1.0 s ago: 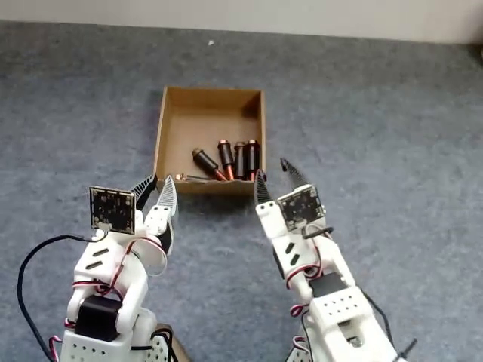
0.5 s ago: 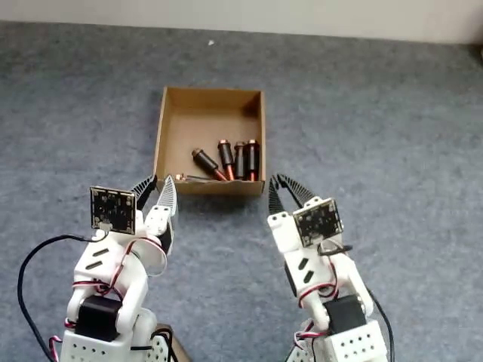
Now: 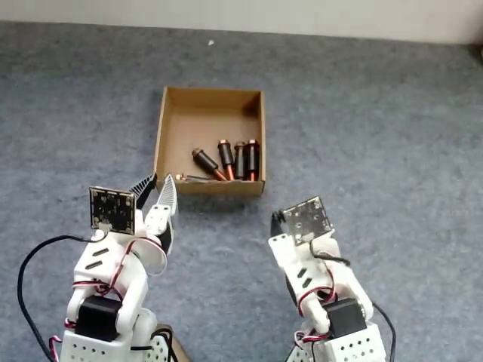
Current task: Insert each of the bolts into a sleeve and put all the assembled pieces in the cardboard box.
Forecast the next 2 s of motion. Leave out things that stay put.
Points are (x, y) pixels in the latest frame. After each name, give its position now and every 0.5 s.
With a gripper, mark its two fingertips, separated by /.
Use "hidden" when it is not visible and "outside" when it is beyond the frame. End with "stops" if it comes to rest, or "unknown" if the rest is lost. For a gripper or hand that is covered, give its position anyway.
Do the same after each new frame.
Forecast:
left gripper: (156, 174)/(169, 173) (155, 207)/(166, 207) (154, 239)/(163, 241) (153, 252)/(162, 255) (153, 252)/(162, 255)
right gripper: (275, 213)/(280, 211) (287, 231)/(293, 229) (300, 248)/(306, 247) (305, 255)/(311, 254) (305, 255)/(311, 254)

